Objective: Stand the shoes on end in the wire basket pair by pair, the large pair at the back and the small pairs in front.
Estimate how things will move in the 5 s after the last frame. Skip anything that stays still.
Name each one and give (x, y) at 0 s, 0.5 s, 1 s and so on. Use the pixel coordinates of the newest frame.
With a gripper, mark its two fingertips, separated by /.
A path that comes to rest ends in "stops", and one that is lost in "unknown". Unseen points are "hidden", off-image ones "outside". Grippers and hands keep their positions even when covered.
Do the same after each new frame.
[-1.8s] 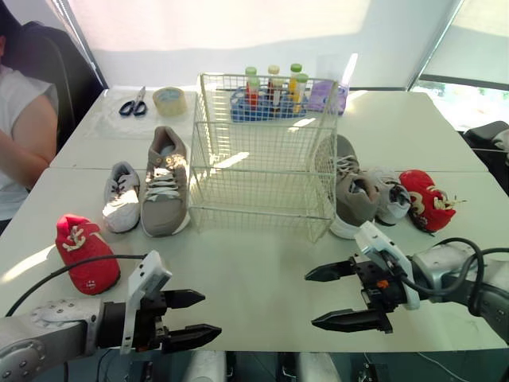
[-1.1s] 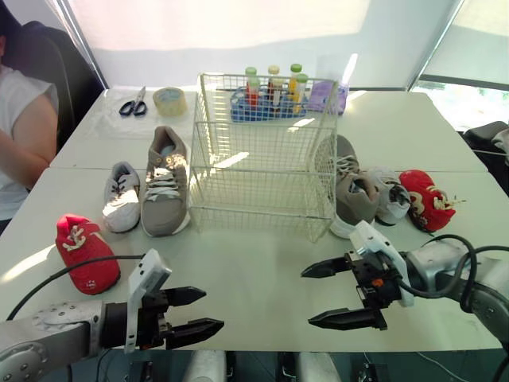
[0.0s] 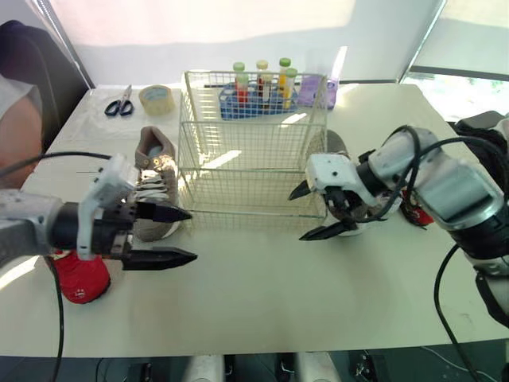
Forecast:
large grey sneaker: (338, 183) (336, 182) (338, 184) (340, 184) (340, 185) (336, 185) (334, 185) (332, 185) (332, 184) (425, 107) (342, 183)
left gripper: (192, 216)/(198, 256) (206, 214)/(217, 254) (211, 213)/(222, 251) (213, 211)/(225, 247) (217, 205)/(228, 238) (241, 204)/(257, 233) (247, 219)/(270, 248) (247, 228)/(272, 257) (245, 228)/(269, 259) (239, 223)/(259, 250) (227, 217)/(248, 240)
right gripper: (288, 199)/(299, 239) (291, 202)/(292, 215) (289, 209)/(287, 217) (289, 211)/(288, 218) (319, 125)/(315, 141) (392, 145)/(363, 159) (379, 185)/(344, 192) (361, 192)/(329, 201) (351, 182)/(341, 186) (465, 63)/(450, 64) (448, 56)/(429, 58)

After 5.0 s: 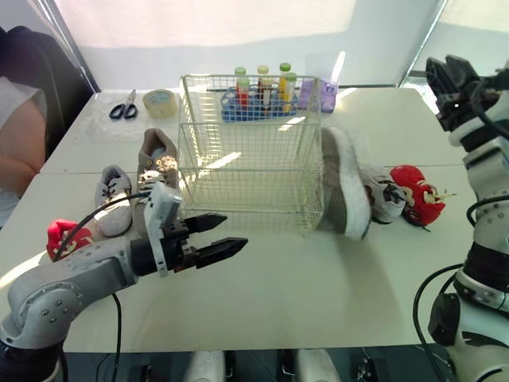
large grey sneaker: (342, 183) (337, 187) (336, 189) (339, 187) (348, 179) (358, 172) (368, 165) (364, 158) (367, 132) (384, 78) (402, 23)
small white sneaker: (381, 193) (380, 193) (380, 193) (381, 194) (383, 194) (385, 195) (387, 196) (384, 193) (382, 189) (384, 183) (386, 178)
left gripper: (227, 217)/(248, 240) (227, 227)/(247, 250) (229, 236)/(248, 257) (230, 239)/(250, 259) (230, 238)/(251, 257) (233, 238)/(254, 258) (236, 239)/(257, 260) (237, 240)/(259, 260) (224, 224)/(244, 242) (191, 186)/(204, 199) (158, 147)/(165, 156)
right gripper: (448, 56)/(429, 58) (406, 140)/(380, 170) (360, 197)/(344, 238) (336, 211)/(330, 248) (347, 193)/(338, 224) (356, 187)/(347, 209) (366, 181)/(356, 193) (371, 174)/(359, 181) (385, 143)/(372, 149) (414, 78)/(404, 85) (444, 13)/(435, 21)

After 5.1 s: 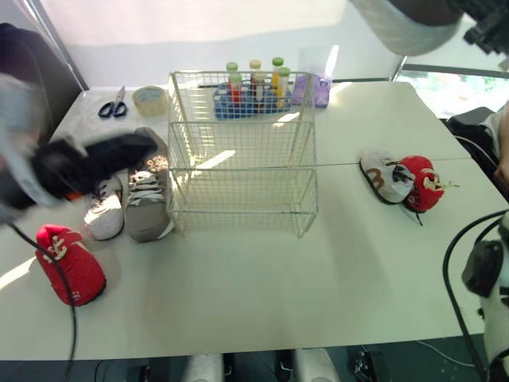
large grey sneaker: (406, 12) (328, 41) (250, 70) (202, 49) (195, 27) (201, 24) (235, 35) (255, 14) (287, 43) (292, 63) (289, 78)
left gripper: (151, 139)/(157, 147) (155, 107)/(156, 116) (160, 74)/(155, 86) (139, 34)/(138, 49) (135, 18)/(138, 35) (152, 22)/(157, 38) (177, 39)/(181, 54) (203, 97)/(206, 102) (184, 153)/(199, 168) (174, 162)/(192, 181) (169, 159)/(187, 178)
right gripper: (449, 0)/(441, 8) (398, 19)/(381, 37) (347, 38)/(321, 67) (363, 33)/(341, 54) (356, 16)/(339, 25) (301, 3)/(287, 4) (271, 10)/(260, 4) (298, 2)/(286, 1) (303, 37)/(290, 48) (312, 41)/(299, 62) (324, 36)/(310, 64)

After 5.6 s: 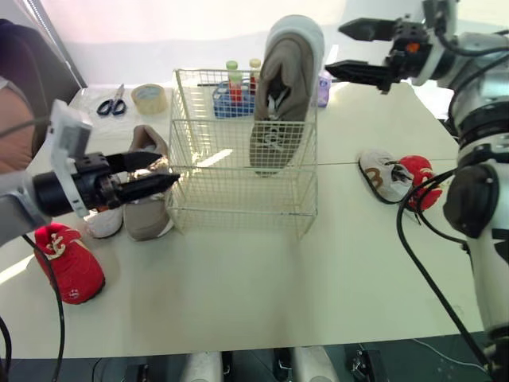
white wire basket: (244, 153) (251, 152) (250, 152) (250, 152) (258, 152) (256, 152) (253, 152) stops
large grey sneaker: (286, 95) (294, 97) (293, 97) (294, 96) (303, 97) (302, 97) (297, 97) stops
large grey sneaker: (149, 185) (155, 181) (154, 181) (154, 171) (139, 34) (177, 25) (228, 56) (224, 92) (222, 93) (219, 95) (216, 96)
small white sneaker: (386, 176) (392, 181) (390, 180) (391, 180) (398, 183) (396, 182) (392, 181) stops
small white sneaker: (104, 201) (111, 197) (109, 197) (109, 197) (117, 193) (116, 194) stops
left gripper: (163, 156)/(181, 176) (133, 141)/(133, 149) (151, 160)/(149, 164) (152, 156)/(150, 164) outside outside (220, 33)/(224, 97) (184, 40)/(220, 77) (199, 127)/(226, 161) (214, 182)/(237, 215) (231, 188)/(255, 222)
right gripper: (338, 29)/(324, 68) (294, 134)/(308, 189) (283, 175)/(298, 232) (288, 170)/(298, 228) (328, 111)/(324, 162) (354, 92)/(343, 139) (375, 86)/(359, 130) (354, 99)/(342, 141) (383, 102)/(362, 127) (401, 117)/(375, 131) (405, 151)/(375, 161)

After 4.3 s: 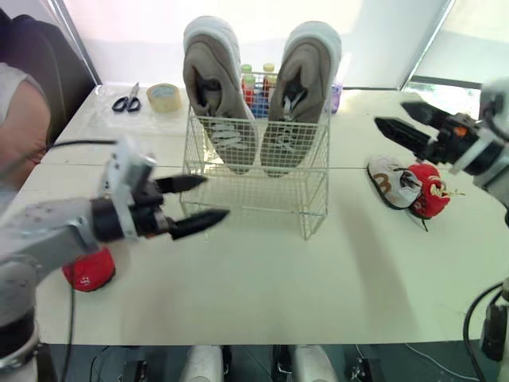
white wire basket: (255, 153) (253, 154) (250, 155) (248, 155) (245, 154) stops
large grey sneaker: (301, 99) (297, 99) (294, 100) (291, 100) (287, 99) stops
large grey sneaker: (220, 94) (218, 95) (215, 97) (212, 98) (207, 98) (201, 96) stops
small white sneaker: (394, 182) (392, 182) (390, 181) (386, 179) (394, 141) (422, 10) (326, 40) (260, 73) (244, 77) (220, 16) (226, 12)
small white sneaker: (116, 195) (115, 197) (114, 198) (112, 199) (108, 200) stops
left gripper: (208, 179)/(230, 212) (224, 186)/(248, 219) (241, 192)/(265, 226) (245, 194)/(271, 229) (221, 174)/(246, 205) (168, 102)/(184, 115) (183, 75)/(183, 93) (205, 56)/(194, 77) (200, 58)/(192, 76) (170, 12)/(177, 15) (180, 9)/(188, 15)
right gripper: (400, 103)/(375, 119) (404, 137)/(375, 149) (407, 171)/(375, 179) (406, 186)/(374, 192) (402, 141)/(375, 145) (402, 7)/(372, 10) (345, 42)/(321, 62) (300, 77)/(282, 105) (310, 59)/(286, 122) (316, 33)/(320, 25) (311, 18)/(313, 0)

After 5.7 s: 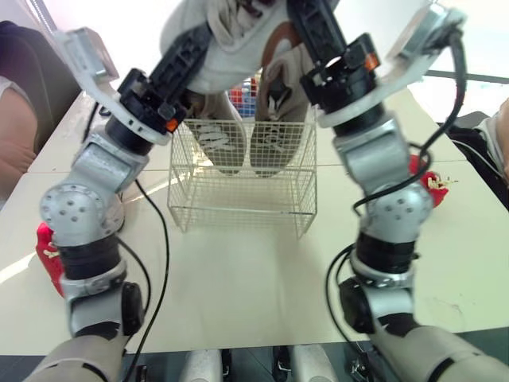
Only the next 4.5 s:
large grey sneaker: (285, 96) (283, 95) (288, 95) (290, 95) (293, 95) (294, 96) (300, 96) (302, 96) (302, 96) (297, 100)
large grey sneaker: (204, 95) (199, 95) (203, 93) (203, 93) (206, 93) (207, 93) (213, 92) (213, 92) (214, 92) (213, 95)
small white sneaker: (247, 30) (324, 81) (298, 134) (286, 150) (287, 153) (287, 154) (292, 155) (293, 154) (293, 154) (289, 156)
small white sneaker: (105, 201) (103, 203) (104, 202) (104, 202) (106, 201) (108, 200) (111, 197) (106, 180) (87, 96) (157, 44)
left gripper: (208, 24)/(213, 41) (211, 154)/(227, 183) (204, 162)/(220, 187) (205, 165)/(221, 190) (209, 157)/(228, 188) (184, 147)/(201, 170) (93, 171)/(89, 178) (105, 166)/(105, 177) (76, 67)/(87, 102) (131, 0)/(157, 81)
right gripper: (301, 0)/(288, 0) (332, 60)/(321, 72) (312, 104)/(306, 120) (301, 107)/(297, 139) (336, 103)/(326, 136) (347, 111)/(340, 147) (274, 203)/(291, 259) (268, 194)/(278, 247) (280, 171)/(286, 218) (301, 142)/(304, 181)

